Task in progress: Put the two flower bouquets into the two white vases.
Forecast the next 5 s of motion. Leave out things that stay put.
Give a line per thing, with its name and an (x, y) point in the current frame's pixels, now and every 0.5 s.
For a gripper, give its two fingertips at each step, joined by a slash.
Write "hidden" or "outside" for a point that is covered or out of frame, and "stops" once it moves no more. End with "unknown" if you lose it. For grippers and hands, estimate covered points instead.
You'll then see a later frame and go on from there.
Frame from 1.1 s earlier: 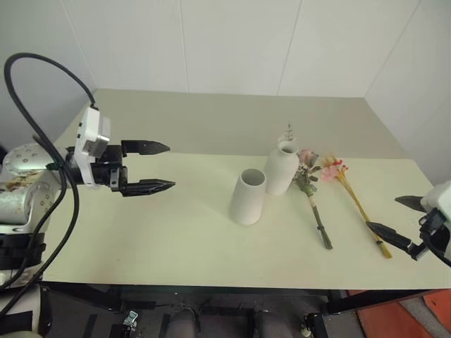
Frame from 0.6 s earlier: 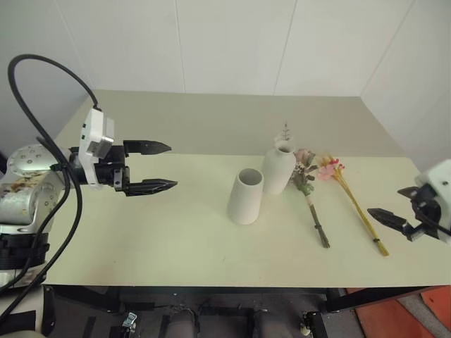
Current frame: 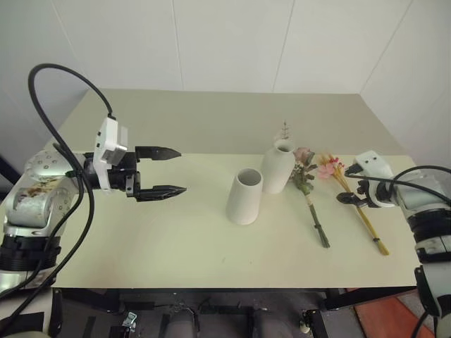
wheat bouquet with pink flowers: (349, 193) (356, 169) (369, 66) (343, 36) (323, 46) (304, 84) (297, 106) (296, 107) (290, 107) (289, 106) (283, 106)
dried rose bouquet with greenery: (302, 182) (300, 181) (297, 180) (297, 180) (297, 180) (298, 180) (300, 181) (301, 181) (320, 164) (424, 84) (377, 35)
left gripper: (182, 154)/(187, 189) (177, 160)/(183, 194) (176, 159)/(182, 194) (173, 163)/(180, 197) (171, 164)/(179, 199) (171, 164)/(178, 198) (172, 165)/(180, 199) (174, 167)/(181, 200) (171, 169)/(179, 203) (172, 165)/(180, 199) (174, 166)/(181, 199)
right gripper: (336, 197)/(345, 173) (351, 179)/(353, 163) (361, 93)/(366, 91) (328, 50)/(334, 53) (306, 71)/(312, 74) (283, 115)/(303, 111) (280, 161)/(303, 146) (290, 197)/(305, 175) (321, 190)/(325, 178) (407, 134)/(414, 130) (333, 70)/(341, 73)

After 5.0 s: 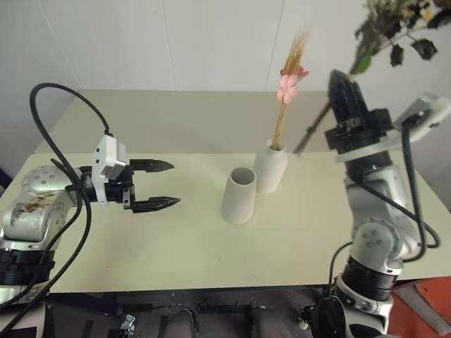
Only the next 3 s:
dried rose bouquet with greenery: (377, 35) (307, 42) (277, 75) (259, 121) (245, 154) (246, 152) (247, 150)
left gripper: (174, 166)/(181, 199) (169, 169)/(176, 202) (169, 168)/(177, 202) (167, 168)/(175, 202) (165, 168)/(173, 201) (161, 168)/(169, 201) (157, 168)/(165, 201)
right gripper: (333, 70)/(341, 73) (267, 95)/(276, 97) (246, 118)/(257, 118) (244, 160)/(266, 152) (274, 203)/(299, 179) (332, 211)/(358, 185) (390, 219)/(416, 191)

